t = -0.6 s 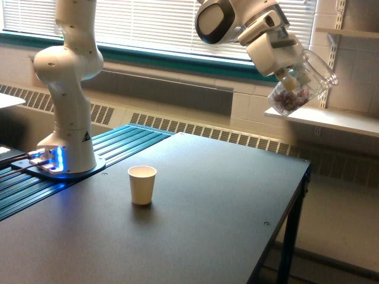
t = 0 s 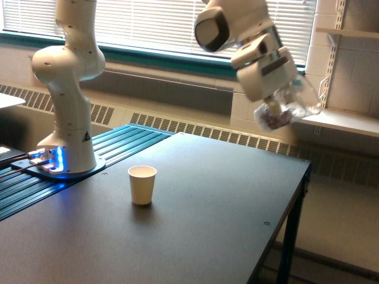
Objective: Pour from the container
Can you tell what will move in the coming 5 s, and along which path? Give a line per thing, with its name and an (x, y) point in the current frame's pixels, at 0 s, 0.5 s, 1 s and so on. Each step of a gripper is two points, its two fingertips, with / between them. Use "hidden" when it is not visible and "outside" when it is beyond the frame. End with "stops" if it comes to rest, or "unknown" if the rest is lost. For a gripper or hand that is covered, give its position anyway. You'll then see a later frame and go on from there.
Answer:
clear beaker: (288, 104) (249, 103) (210, 102) (179, 111) (163, 110) (152, 118) (141, 120) (130, 121) (125, 124) (128, 128) (131, 131)
small reddish pieces: (276, 118) (237, 116) (199, 113) (168, 118) (153, 117) (143, 123) (133, 124) (122, 123) (118, 125) (120, 128) (124, 132)
gripper: (282, 106)/(284, 105) (241, 115)/(243, 114) (210, 103)/(211, 102) (178, 113)/(180, 112) (162, 113)/(164, 112) (149, 121)/(151, 119) (139, 118)/(140, 117) (124, 117)/(126, 116) (120, 121)/(122, 120) (122, 125)/(125, 123) (126, 128)/(128, 126)

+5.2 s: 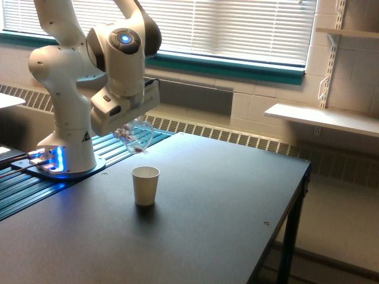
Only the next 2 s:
clear beaker: (133, 132) (139, 135) (140, 137) (142, 139) (144, 140)
small reddish pieces: (126, 134) (132, 140) (140, 162) (146, 180) hidden
gripper: (127, 129)/(130, 128) (132, 133)/(134, 131) (134, 135)/(137, 133) stops

